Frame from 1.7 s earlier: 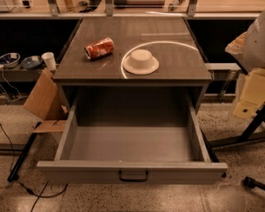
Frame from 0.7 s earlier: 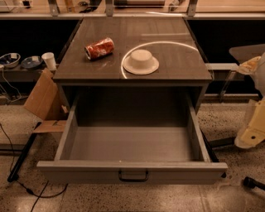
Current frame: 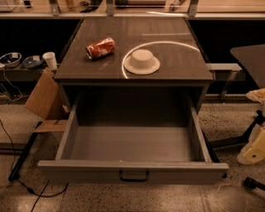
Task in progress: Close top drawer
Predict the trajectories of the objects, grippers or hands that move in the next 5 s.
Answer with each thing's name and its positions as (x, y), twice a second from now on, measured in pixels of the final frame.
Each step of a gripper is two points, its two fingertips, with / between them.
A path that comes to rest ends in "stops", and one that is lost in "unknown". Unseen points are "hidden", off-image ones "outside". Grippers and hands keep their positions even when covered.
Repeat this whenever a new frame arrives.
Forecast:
gray top drawer: (132, 135) (132, 135) (132, 135) (132, 135) (132, 135) (132, 135) (132, 135) (132, 134) (132, 131) (132, 128) (132, 126)
robot gripper with yellow fingers: (241, 161)/(247, 96) (234, 165)/(243, 107) (229, 172)/(238, 119) (224, 180)/(232, 130) (217, 185)/(228, 138) (212, 183)/(225, 139) (207, 180)/(224, 138) (201, 175)/(218, 135) (194, 168)/(213, 132) (188, 160)/(205, 129) (186, 154)/(204, 126)

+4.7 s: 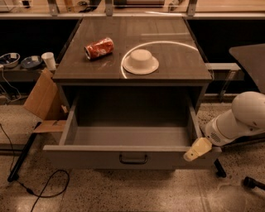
gray top drawer: (132, 128) (132, 125) (132, 123) (133, 121) (132, 118) stops
robot gripper with yellow fingers: (186, 158)/(203, 128) (186, 152)/(204, 124) (186, 146)/(205, 121) (186, 140)/(206, 117) (184, 135)/(205, 115) (183, 129)/(204, 117) (183, 128)/(203, 118) (193, 132)/(211, 123) (200, 137)/(217, 128) (199, 144)/(216, 133) (199, 151)/(215, 138)

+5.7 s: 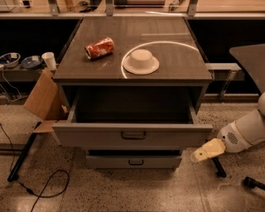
gray top drawer: (132, 117) (132, 117) (132, 117) (132, 116) (132, 113) (132, 111) (132, 110) (132, 108) (132, 107) stops
robot gripper with yellow fingers: (193, 158)/(208, 142) (181, 161)/(196, 140) (171, 160)/(187, 137) (169, 153)/(185, 131) (163, 147)/(180, 126) (158, 143)/(174, 123) (152, 140)/(168, 121) (151, 134)/(167, 115) (151, 130)/(167, 112) (150, 128)/(165, 110) (149, 127)/(165, 110)

